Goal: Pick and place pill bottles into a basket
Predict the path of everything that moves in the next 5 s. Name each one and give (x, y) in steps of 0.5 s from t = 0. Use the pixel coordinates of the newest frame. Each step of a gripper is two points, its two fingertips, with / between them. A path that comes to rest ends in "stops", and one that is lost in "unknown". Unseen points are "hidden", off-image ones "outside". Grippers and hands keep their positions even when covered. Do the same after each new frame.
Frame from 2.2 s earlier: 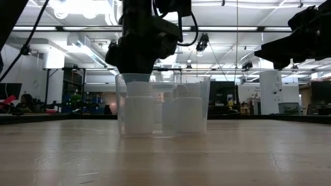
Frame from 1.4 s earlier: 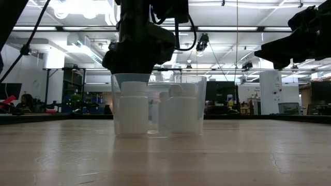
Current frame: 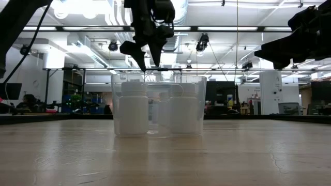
small white pill bottle: (157, 112) (157, 112) (157, 112) (157, 112) (157, 112) (153, 98) (148, 84) (145, 74) (145, 77) (146, 81) (146, 83)
robot's left gripper: (145, 72)/(157, 67) (144, 85)/(154, 82) (154, 93)/(164, 90) (152, 99)/(162, 97) (153, 104)/(162, 102) (155, 105)/(159, 104) (146, 92)/(150, 91) (142, 63)/(145, 61) (143, 50)/(147, 45) (143, 55)/(148, 51) (139, 87)/(143, 85)

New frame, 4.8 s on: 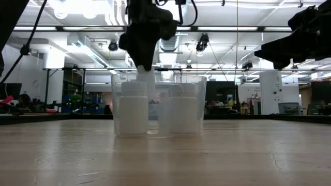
robot's left gripper: (145, 73)/(149, 70) (134, 99)/(137, 98) (136, 99)/(142, 98) (152, 55)/(155, 51) (132, 2)/outside outside outside outside outside outside (74, 45)/(60, 39)

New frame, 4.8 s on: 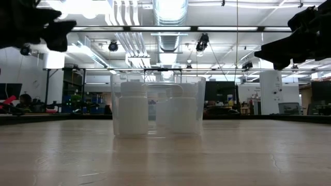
robot's left gripper: (74, 26)/(60, 18) (74, 49)/(60, 44) stops

